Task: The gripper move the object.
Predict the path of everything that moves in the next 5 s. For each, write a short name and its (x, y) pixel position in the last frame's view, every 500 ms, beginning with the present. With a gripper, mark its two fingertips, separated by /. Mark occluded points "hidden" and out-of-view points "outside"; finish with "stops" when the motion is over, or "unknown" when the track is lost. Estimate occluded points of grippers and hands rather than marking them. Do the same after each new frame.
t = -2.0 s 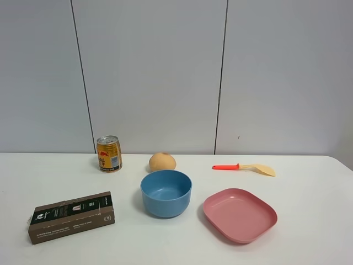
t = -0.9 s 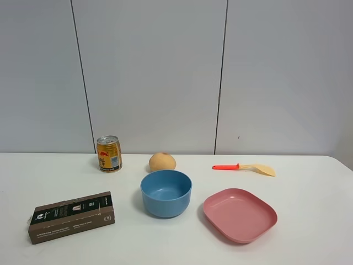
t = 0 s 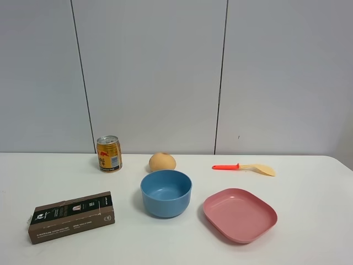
black robot gripper: outside outside (45, 40)/(74, 9) (91, 79)/(126, 69) (117, 107)/(153, 109) (133, 116)/(168, 119) (141, 127)/(173, 134) (146, 140)/(176, 150) (149, 149)/(177, 160) (151, 155)/(179, 165) (154, 159)/(176, 168)

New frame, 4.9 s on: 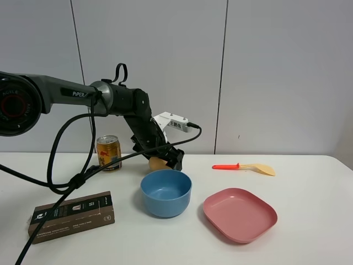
round tan potato: (162, 163) (164, 160) (193, 109) (245, 80) (275, 115) (251, 177) (240, 196) (237, 206) (242, 208) stops
black robot gripper: (152, 160)/(179, 169) (161, 157)/(169, 162) (189, 106)/(198, 110) (239, 77)/(251, 82) (267, 112)/(282, 118) (245, 172)/(257, 178) (234, 192)/(247, 199) (235, 192)/(249, 199) (251, 170)/(265, 173) (197, 118)/(220, 123) (56, 29)/(96, 40)

